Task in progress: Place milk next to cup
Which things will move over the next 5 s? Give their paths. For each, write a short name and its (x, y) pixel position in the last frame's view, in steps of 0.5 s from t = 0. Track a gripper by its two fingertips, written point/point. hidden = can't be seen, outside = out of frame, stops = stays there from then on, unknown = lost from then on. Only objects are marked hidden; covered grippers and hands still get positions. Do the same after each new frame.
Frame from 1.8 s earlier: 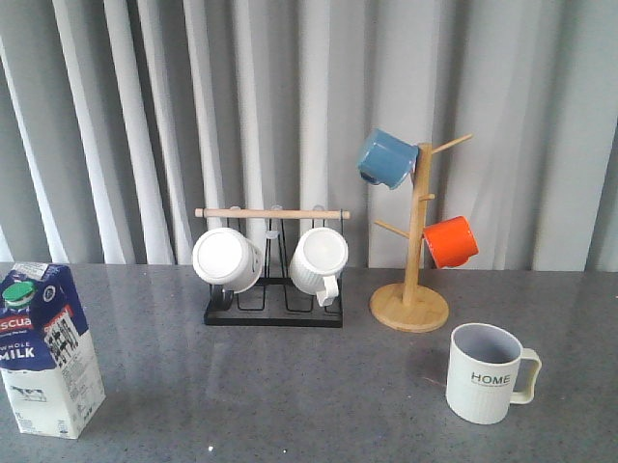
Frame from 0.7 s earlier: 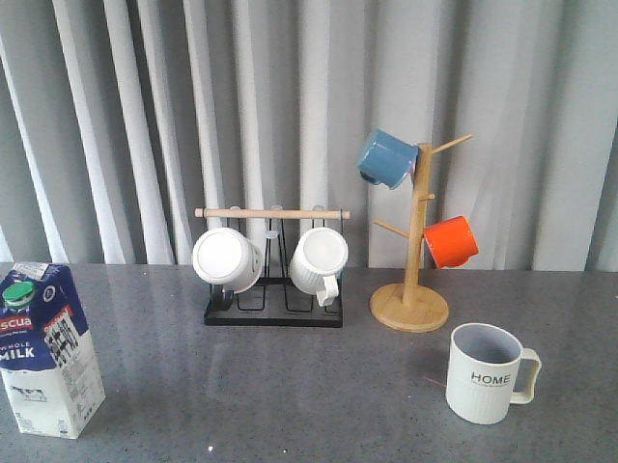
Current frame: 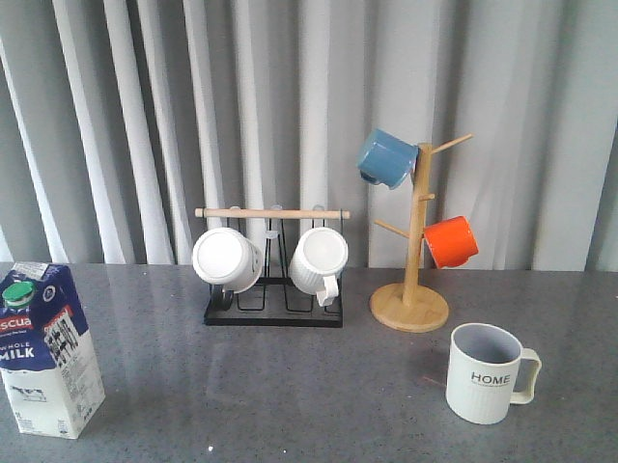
white HOME mug: (489, 373) (489, 373) (489, 373) (489, 373) (489, 373) (489, 373) (489, 373) (486, 369) (474, 341) (461, 314) (370, 385)
robot's right gripper: outside outside outside outside outside (597, 345)/outside (555, 385)/(602, 385) (540, 385)/(584, 384) (526, 378)/(564, 375) (509, 321)/(511, 321) (379, 369)/(381, 368)

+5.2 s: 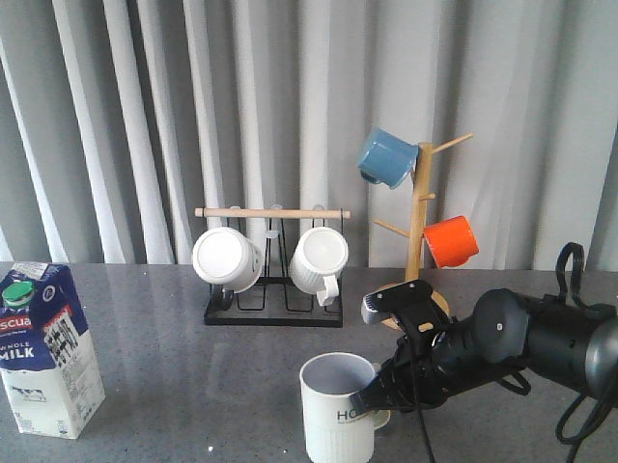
white HOME mug: (341, 409) (335, 416) (331, 422) stops
blue and white milk carton: (48, 351) (48, 351) (48, 351) (48, 351) (48, 351) (48, 351) (48, 351) (48, 351) (48, 351) (48, 351) (51, 335)
robot's left gripper: outside outside outside outside outside outside outside/(6, 220) outside/(36, 264) outside/(49, 288) outside/(42, 323) (5, 313)/(38, 314)
robot's right gripper: (377, 395)/(379, 394) (373, 419)/(387, 413) (386, 387)/(415, 373) (517, 441)/(518, 440) outside outside stops

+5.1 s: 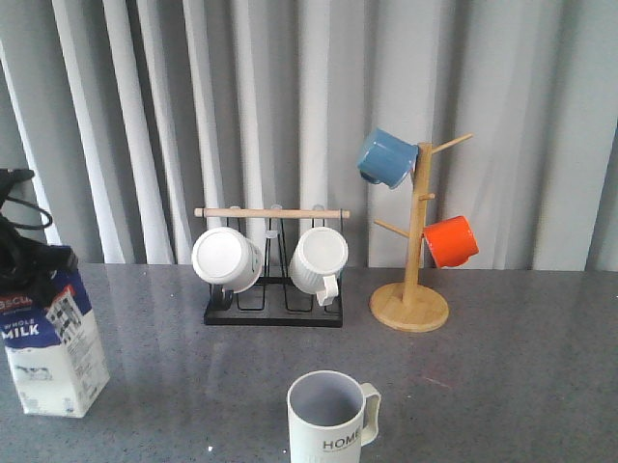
blue and white milk carton: (52, 331) (171, 217) (222, 251) (231, 339) (235, 369) (234, 369) (233, 372) (234, 376) stops
robot's left gripper: (12, 301)/(44, 301) (122, 137)/(145, 130) (180, 220)/(205, 220) (192, 307)/(217, 309) (212, 334)/(236, 336) (210, 331)/(234, 333) (210, 331)/(242, 333) (204, 327)/(246, 329) (167, 247)/(213, 248) outside outside

